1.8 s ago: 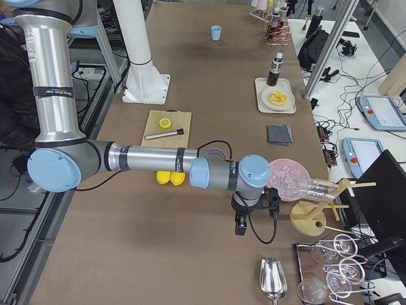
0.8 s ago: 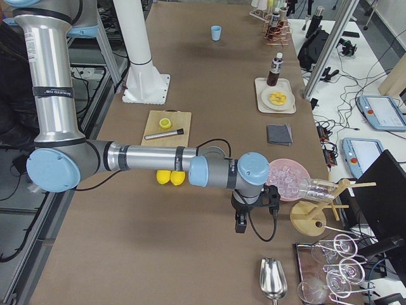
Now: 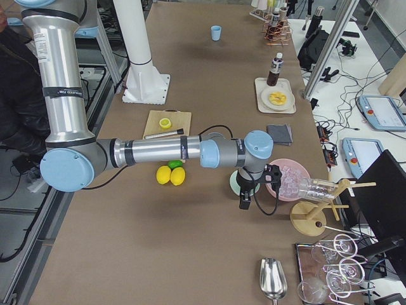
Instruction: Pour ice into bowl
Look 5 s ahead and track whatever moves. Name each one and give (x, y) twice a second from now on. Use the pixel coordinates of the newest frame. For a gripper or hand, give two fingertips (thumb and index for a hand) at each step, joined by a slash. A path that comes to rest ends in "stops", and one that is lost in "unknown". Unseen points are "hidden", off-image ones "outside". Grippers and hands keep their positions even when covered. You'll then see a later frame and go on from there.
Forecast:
light green bowl: (244, 183) (244, 183) (244, 183) (244, 183) (244, 183) (244, 183) (244, 183) (244, 182) (245, 179) (246, 175) (248, 161)
robot's left gripper: outside outside outside outside/(246, 3) (234, 2)/(243, 5) (228, 8)/(238, 11) (220, 17)/(231, 19) (214, 23)/(226, 26) (210, 27)/(221, 29) (207, 30)/(218, 32) (207, 33)/(218, 35)
robot's right gripper: (242, 186)/(242, 207) (244, 170)/(245, 189) (247, 153)/(249, 170) (251, 155)/(255, 171) (250, 161)/(253, 176) (244, 164)/(247, 180) (241, 165)/(242, 179) (240, 166)/(241, 176) (241, 170)/(241, 171) (243, 165)/(243, 166) (248, 149)/(248, 150)

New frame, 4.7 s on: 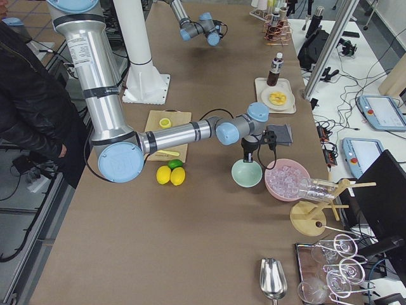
light green bowl: (247, 173) (248, 151) (250, 129) (249, 110) (244, 101) (239, 94) (237, 97) stops
hand on the left: (65, 149)/(62, 156) (66, 147)/(63, 154) (66, 144)/(64, 152) (67, 143)/(65, 150) outside outside (70, 124)/(67, 129) (70, 123)/(67, 128) stops
robot's left gripper: (207, 31)/(218, 33) (208, 34)/(219, 36) (212, 31)/(222, 33) (212, 31)/(221, 33) (213, 32)/(221, 33) (218, 29)/(226, 30) (222, 25)/(230, 26) (224, 24)/(233, 26) (226, 24)/(234, 26) (228, 25)/(236, 27) (229, 27)/(238, 29)
robot's right gripper: (246, 160)/(246, 161) (250, 140)/(250, 141) (252, 117)/(252, 117) (250, 101)/(250, 101) (247, 91)/(246, 91) (241, 86)/(241, 86) (237, 90)/(237, 90) (237, 93)/(236, 94) (238, 91)/(237, 93) (247, 81)/(247, 88) (266, 80)/(267, 88)

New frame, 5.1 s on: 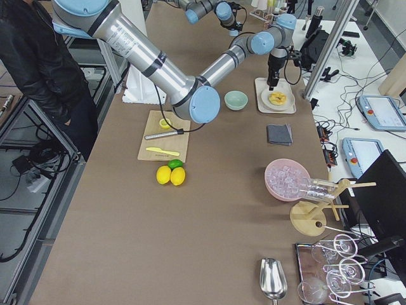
light blue cup: (233, 30) (229, 38) (224, 47) (218, 55) (215, 62) (218, 68) (221, 74) (225, 79) (230, 83) (235, 87) (237, 90)
robot's left gripper: (229, 29)/(238, 31) (224, 38)/(233, 40) (220, 45)/(229, 48) (214, 55)/(223, 57) (211, 62)/(220, 63) (214, 68)/(224, 68) (218, 75)/(228, 73) (222, 81)/(232, 79) (229, 88)/(238, 84) (232, 92)/(242, 88) (235, 94)/(245, 88)
robot's right gripper: (269, 83)/(271, 91) (274, 100)/(276, 110) (270, 123)/(273, 134) (261, 143)/(264, 155) (250, 161)/(254, 178) (239, 177)/(242, 196) (234, 189)/(234, 210) (233, 197)/(232, 218) stops

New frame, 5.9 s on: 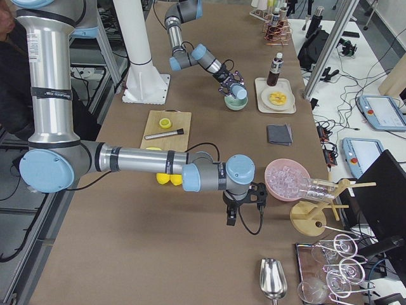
light blue cup: (239, 91) (237, 92) (237, 82) (238, 72) (238, 60) (237, 47) (237, 37) hidden hidden hidden hidden
robot's left gripper: (236, 98)/(245, 89) (236, 99)/(243, 90) (237, 97)/(245, 87) (235, 88)/(244, 80) (236, 63)/(246, 58) (234, 48)/(244, 47) (233, 31)/(241, 33) (226, 22)/(234, 24) (219, 22)/(226, 25) (216, 24)/(224, 27) (216, 25)/(224, 28)

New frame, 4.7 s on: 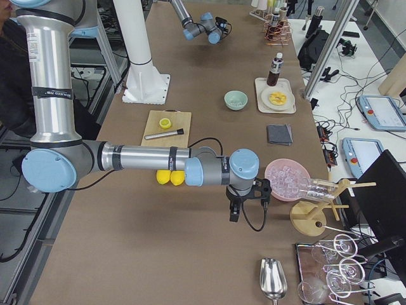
hand on the left: outside outside outside outside (100, 107)/(95, 113) (116, 95)/(118, 106) (113, 101)/(116, 113) (95, 118)/(96, 128) (77, 135)/(77, 143) (72, 142)/(70, 149) (73, 142)/(70, 149)
robot's left gripper: (216, 25)/(224, 28) (215, 24)/(225, 28) (219, 16)/(229, 22) (231, 6)/(240, 14) outside/(245, 9) outside outside outside outside outside outside
robot's right gripper: (235, 195)/(233, 217) (235, 195)/(233, 217) (235, 195)/(233, 217) (235, 194)/(233, 216) (234, 194)/(233, 216) (234, 194)/(232, 216) (234, 195)/(232, 217) (237, 190)/(235, 212) (248, 161)/(246, 180) (255, 126)/(253, 141) (250, 106)/(250, 118)

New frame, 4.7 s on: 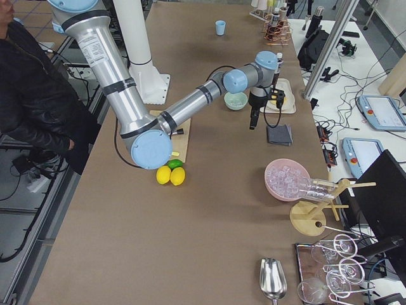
light green bowl: (236, 100) (236, 100) (236, 100) (236, 100) (236, 100) (236, 100) (236, 100) (236, 100) (238, 99) (244, 99) (249, 100)
clear ice cubes: (235, 102) (235, 102) (235, 102) (235, 102) (235, 102) (235, 102) (235, 102) (236, 102) (237, 101) (243, 101) (249, 102)
hand on the left: (73, 142)/(70, 149) (73, 142)/(70, 149) (74, 143)/(70, 150) (74, 143)/(70, 150) (74, 144)/(70, 151) (75, 144)/(70, 151) (74, 144)/(70, 151) (72, 144)/(69, 151) (64, 142)/(62, 148) (54, 141)/(52, 147) (46, 141)/(44, 146)
robot's right gripper: (253, 116)/(252, 129) (248, 100)/(249, 111) (245, 95)/(246, 106) (245, 101)/(247, 111) (244, 102)/(246, 113) (242, 102)/(244, 112) (240, 102)/(242, 111) (240, 105)/(240, 108) (240, 106)/(240, 107) (243, 105)/(244, 106) (255, 109)/(255, 109)

